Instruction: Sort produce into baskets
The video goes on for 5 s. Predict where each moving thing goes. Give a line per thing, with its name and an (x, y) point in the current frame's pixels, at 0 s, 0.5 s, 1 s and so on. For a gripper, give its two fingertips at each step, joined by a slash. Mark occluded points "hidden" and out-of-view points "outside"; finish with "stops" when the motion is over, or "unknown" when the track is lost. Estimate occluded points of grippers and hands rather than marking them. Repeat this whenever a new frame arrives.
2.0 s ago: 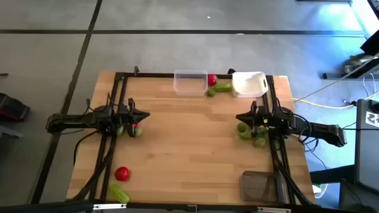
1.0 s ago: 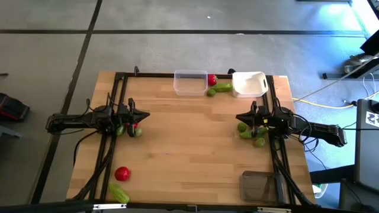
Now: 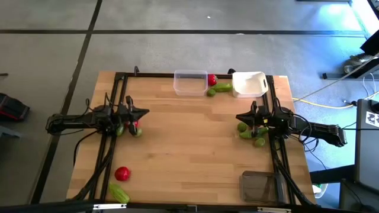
robot's left gripper: (149, 111)/(149, 111) (146, 107)/(146, 107) (149, 103)/(149, 103) (158, 102)/(158, 102) (161, 103)/(161, 103) (160, 105)/(161, 113) (159, 123)/(160, 131) (150, 132)/(153, 140) (133, 141)/(141, 146) (128, 143)/(137, 146) (129, 135)/(137, 138)
robot's right gripper: (236, 117)/(236, 116) (239, 108)/(239, 107) (240, 105)/(240, 105) (241, 103)/(241, 102) (241, 102)/(242, 101) (239, 106)/(240, 106) (238, 109)/(238, 108) stops

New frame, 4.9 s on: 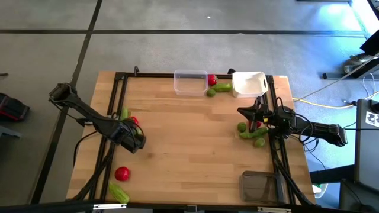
small green lime: (133, 131) hidden hidden hidden hidden (174, 107) (181, 89) (184, 76) hidden (181, 82) (181, 82)
robot's left gripper: (129, 137)/(137, 140) (133, 130)/(141, 132) (136, 132)/(143, 135) (140, 133)/(145, 136) (158, 128)/(162, 134) (174, 101)/(178, 107) (179, 84)/(183, 89) (186, 74)/(189, 79) (182, 72)/(187, 78) (181, 79)/(185, 86) (169, 94)/(173, 103)

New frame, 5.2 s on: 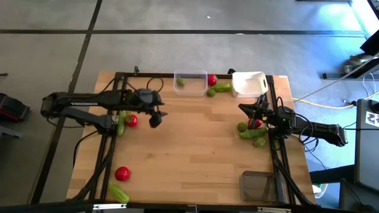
red tomato: (131, 120) (131, 120) (131, 120) (131, 120) (131, 120) (131, 120) (133, 120) (139, 118) (152, 113) (172, 105) (184, 106)
robot's left gripper: (164, 105)/(167, 114) (149, 115)/(153, 124) (143, 108)/(149, 117) (139, 105)/(146, 114) (132, 111)/(139, 120) (130, 113)/(136, 121) (128, 118)/(134, 127) (131, 120)/(135, 126) (146, 114)/(150, 120) (174, 104)/(177, 111) (186, 106)/(188, 114)

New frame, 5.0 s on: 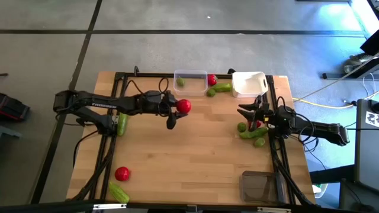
red tomato: (184, 106) (188, 109) (190, 112) (190, 112) (190, 113) (190, 114) (190, 114) (190, 112) (190, 112) (193, 110) (198, 106)
robot's left gripper: (186, 106)/(188, 114) (191, 109)/(192, 118) (194, 111)/(194, 120) (194, 111)/(194, 120) (193, 112)/(194, 121) (194, 112)/(194, 121) (194, 112)/(194, 121) (194, 111)/(194, 121) stops
robot's right gripper: (238, 109)/(239, 106) (231, 112)/(234, 100) (214, 111)/(215, 100) (197, 113)/(196, 101) (188, 117)/(187, 106) (188, 120)/(188, 109) (188, 118)/(188, 108) (187, 116)/(187, 105) (186, 116)/(187, 104) (186, 114)/(187, 105) (188, 113)/(189, 104)

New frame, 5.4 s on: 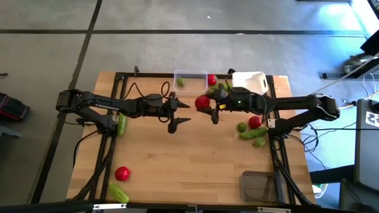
red tomato: (203, 103) (229, 93) (243, 86) hidden (242, 80) (242, 80) stops
robot's left gripper: (190, 108)/(191, 119) (183, 105)/(184, 116) stops
robot's right gripper: (199, 106)/(201, 97) (228, 95)/(234, 87) (240, 88)/(248, 82) (239, 82)/(247, 78) (239, 83)/(247, 79) (239, 83)/(250, 77) (238, 82)/(249, 75) (239, 100)/(249, 92) (247, 112)/(256, 104) (249, 115)/(260, 108) (250, 123)/(260, 116)

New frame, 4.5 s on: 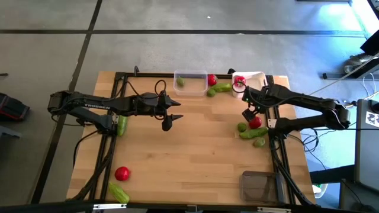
red tomato: (255, 122) (255, 122) (255, 122) (255, 120) hidden hidden hidden (250, 84) (249, 85) (249, 86) hidden
robot's left gripper: (181, 105)/(183, 116) (181, 105)/(183, 116) (181, 105)/(183, 116) (181, 105)/(183, 116) (181, 105)/(183, 116) (181, 105)/(183, 116) (181, 105)/(183, 116) (181, 105)/(183, 116) (180, 104)/(182, 115) (166, 107)/(168, 117) (152, 108)/(158, 116)
robot's right gripper: (249, 115)/(260, 108) (250, 123)/(260, 116) (250, 126)/(260, 119) (252, 123)/(258, 118) (248, 108)/(255, 102) (246, 92)/(253, 87) (248, 84)/(255, 81) (246, 87)/(253, 84) (244, 84)/(255, 79) (234, 83)/(243, 76) (215, 106)/(220, 94)

